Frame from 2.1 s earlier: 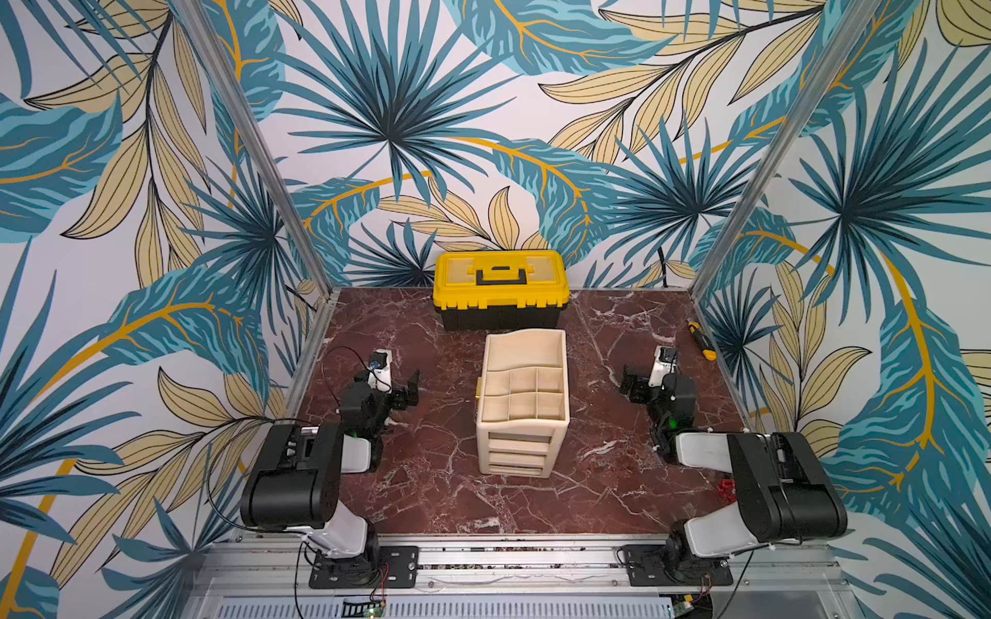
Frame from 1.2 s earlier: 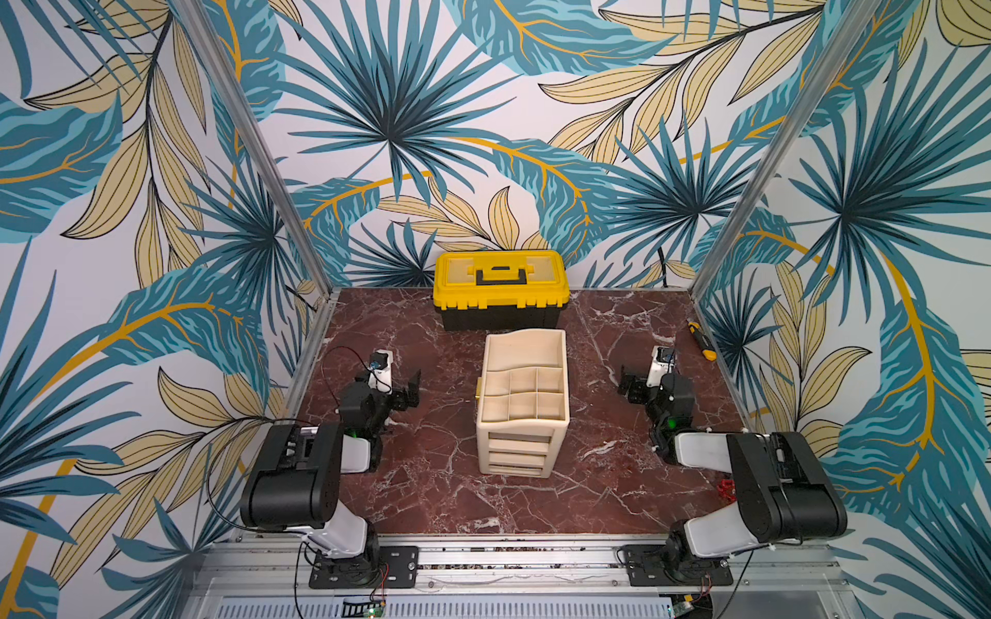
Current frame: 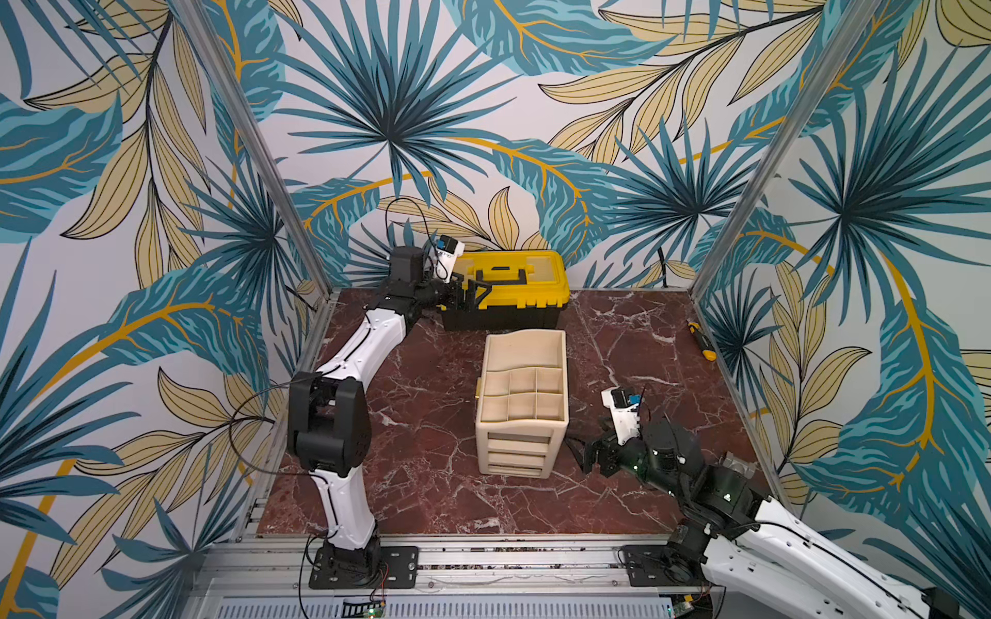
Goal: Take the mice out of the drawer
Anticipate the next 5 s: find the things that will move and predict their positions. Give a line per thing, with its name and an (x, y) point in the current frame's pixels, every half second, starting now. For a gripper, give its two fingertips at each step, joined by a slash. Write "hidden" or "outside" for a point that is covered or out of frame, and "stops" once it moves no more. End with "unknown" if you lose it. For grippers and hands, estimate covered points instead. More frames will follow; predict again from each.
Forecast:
beige drawer organizer: (523, 401) (514, 407) (515, 408) (517, 412) (517, 413) (523, 412) (542, 406) (553, 394) (533, 373) (524, 366) (529, 373)
gray translucent drawer with yellow handle: (520, 412) hidden hidden hidden hidden hidden hidden (546, 413) (527, 393) stops
left gripper: (477, 306)/(492, 286) (498, 324)/(512, 307) (490, 340)/(508, 325) (487, 348)/(505, 331) (493, 343)/(513, 328) (493, 344)/(514, 330) (489, 360)/(507, 345) (487, 374)/(500, 358) (472, 362)/(484, 342) (472, 341)/(485, 321) (464, 327)/(472, 308)
right gripper: (585, 470)/(567, 441) (566, 498)/(546, 467) (567, 491)/(552, 459) (565, 505)/(543, 472) (560, 515)/(539, 479) (556, 506)/(540, 463) (576, 483)/(567, 449) (593, 452)/(590, 432) (577, 422)/(575, 402) (558, 422)/(554, 396) (566, 439)/(560, 407)

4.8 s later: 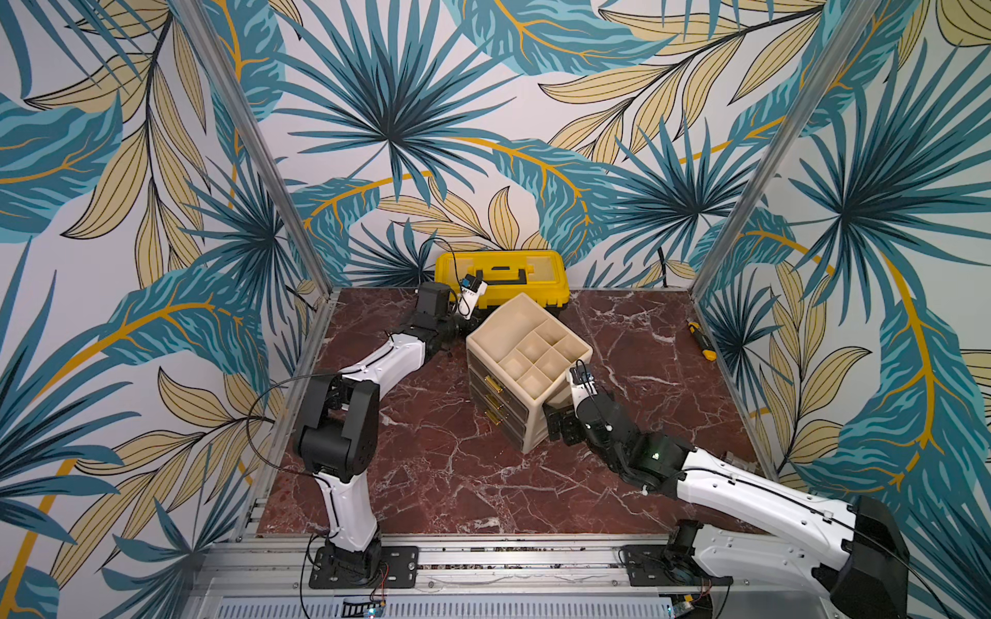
left gripper: (477, 337)/(491, 319) (444, 311)/(444, 291) (443, 393)/(454, 356) (460, 397)/(464, 365) (476, 401)/(475, 375) (488, 403)/(485, 381) (494, 401)/(500, 381) (497, 406)/(501, 388) stops
right gripper: (551, 438)/(545, 405) (587, 439)/(582, 410) (618, 392)/(618, 367) (618, 369)/(614, 346) (618, 346)/(609, 325) (612, 338)/(600, 319) (598, 350)/(587, 333) (599, 350)/(589, 329) (596, 353)/(585, 332) (592, 360)/(579, 341) (590, 364)/(577, 342)

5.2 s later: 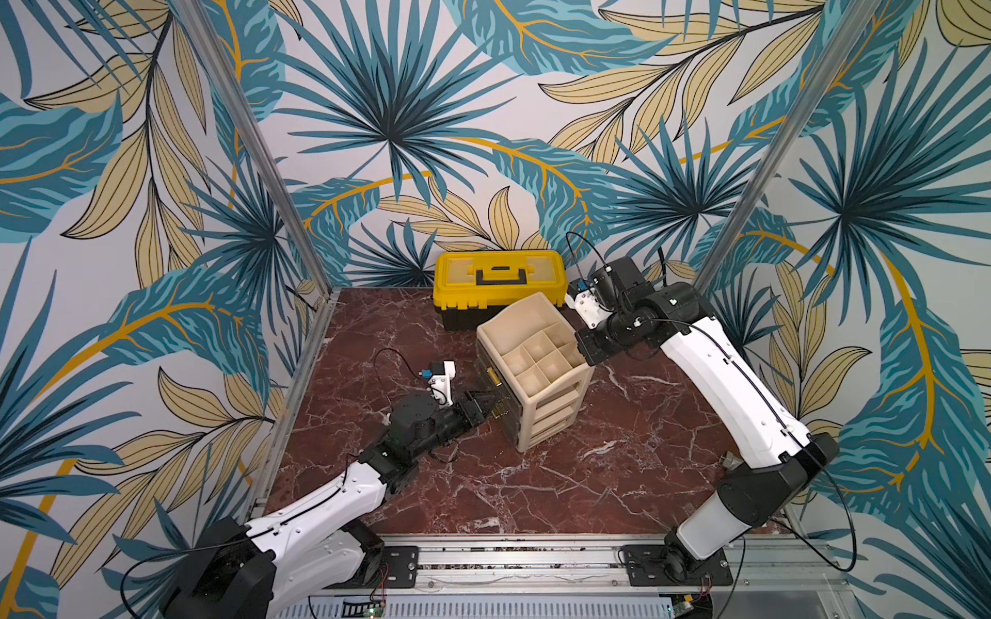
gray translucent drawer with yellow handle: (523, 387) (523, 387) (523, 388) (522, 388) (520, 390) (493, 399) (479, 407) (476, 411) (480, 403) stops
black computer mouse: hidden hidden hidden hidden hidden (493, 413) (479, 426) (474, 433) (479, 423) stops
silver computer mouse: hidden hidden hidden hidden hidden (496, 379) (485, 388) (482, 394) (487, 387) stops
left gripper: (494, 405)/(499, 390) (491, 399)/(494, 384) (492, 395)/(495, 381) (492, 390)/(495, 378) (488, 390)/(490, 380) (460, 412)/(460, 403) (445, 429)/(444, 421) (443, 433)/(441, 427) (443, 435)/(439, 423) (444, 434)/(448, 409) (469, 400)/(482, 369)

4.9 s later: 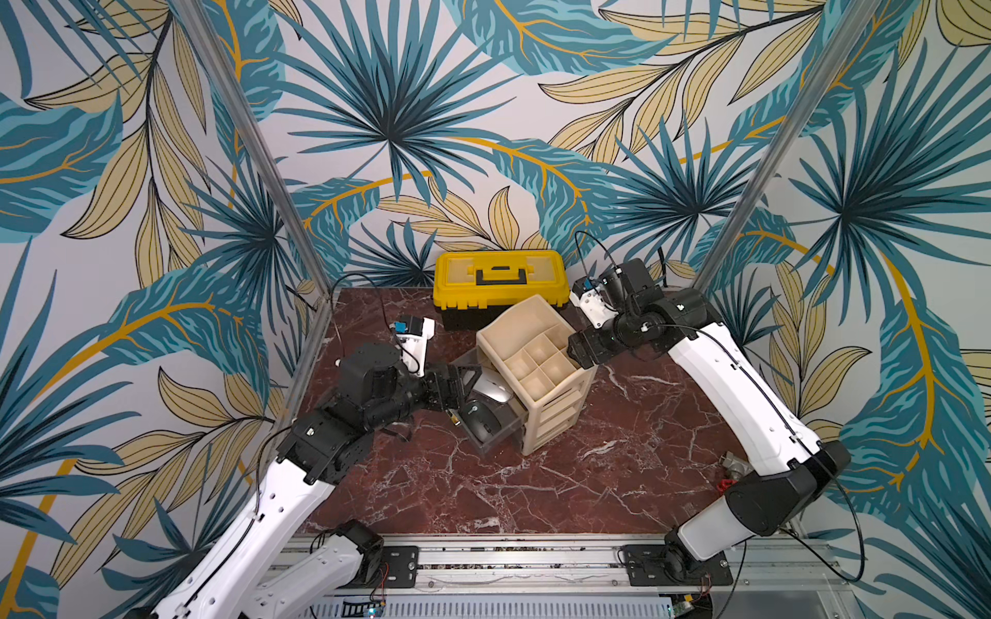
left gripper: (469, 401)/(482, 368) (469, 399)/(483, 371) (468, 398)/(484, 374) (468, 396)/(485, 378) (434, 375)/(444, 354) (401, 353)/(404, 331) (383, 342)/(383, 320) (397, 347)/(400, 328) (416, 353)/(421, 335) (426, 354)/(431, 335) (437, 357)/(440, 340)
right gripper: (584, 368)/(567, 344) (592, 367)/(577, 342) (599, 366)/(586, 340) (607, 365)/(596, 339) (569, 388)/(556, 366) (532, 412)/(515, 394) (503, 428)/(485, 412) (492, 432)/(472, 415) (489, 432)/(467, 414) stops

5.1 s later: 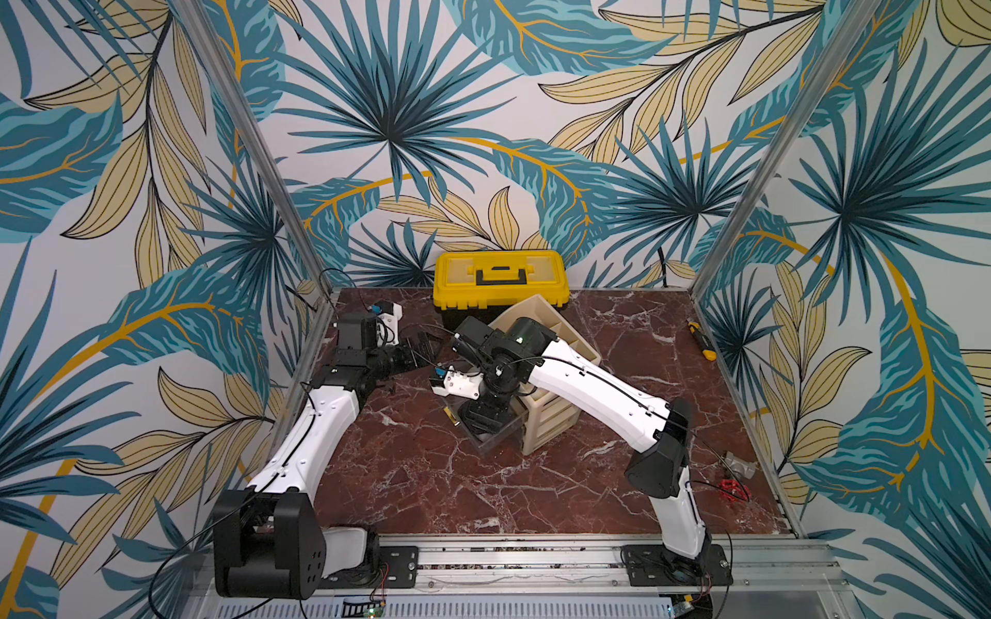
black computer mouse: (482, 418) (486, 412) (486, 412) (489, 408) (494, 400) (516, 380) (592, 349) (638, 352) (638, 371) (636, 383) (635, 388)
right gripper: (491, 432)/(465, 410) (497, 426)/(468, 405) (497, 424)/(469, 405) (500, 420)/(472, 402) (505, 411)/(476, 395) (527, 392)/(500, 374) (602, 363)/(576, 342) (648, 362)/(623, 344) (648, 376)/(623, 364) (646, 384)/(622, 375) (643, 379)/(623, 367)

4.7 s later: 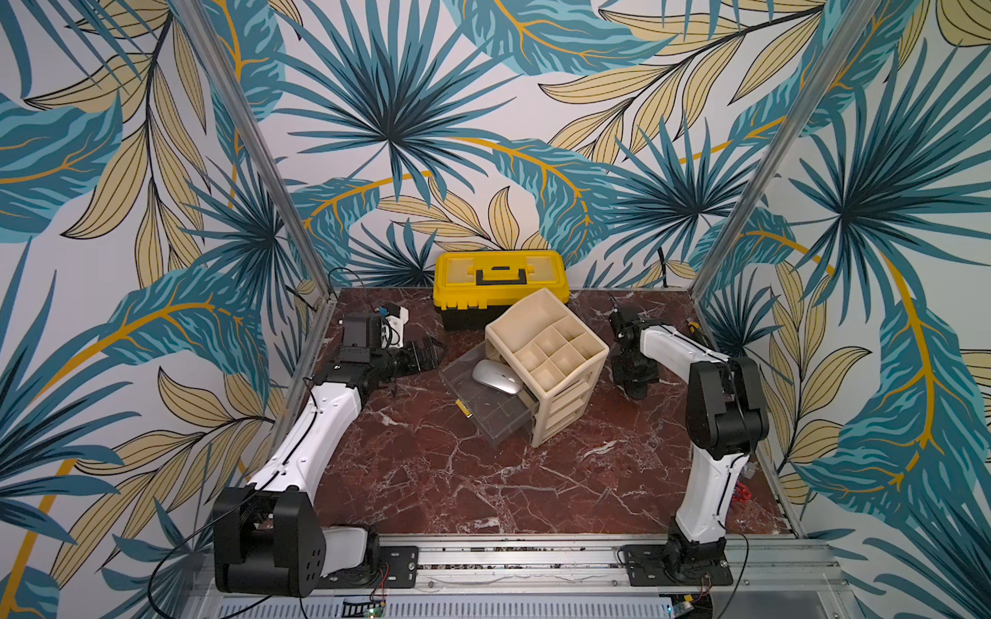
left gripper: (440, 362)/(444, 345) (439, 367)/(443, 346) (438, 371)/(442, 346) (441, 378)/(450, 355) (441, 378)/(452, 357) (434, 372)/(444, 348) (456, 379)/(472, 357) (478, 358)/(491, 334) (442, 326)/(448, 299) (406, 317)/(406, 292) (413, 326)/(413, 303)
right gripper: (646, 388)/(621, 381) (641, 370)/(624, 355) (637, 352)/(627, 329) (610, 348)/(600, 322) (552, 366)/(534, 346) (531, 366)/(513, 346) (578, 343)/(563, 320) (603, 335)/(591, 311) (563, 351)/(548, 329) (513, 373)/(492, 355) (504, 381)/(479, 365)

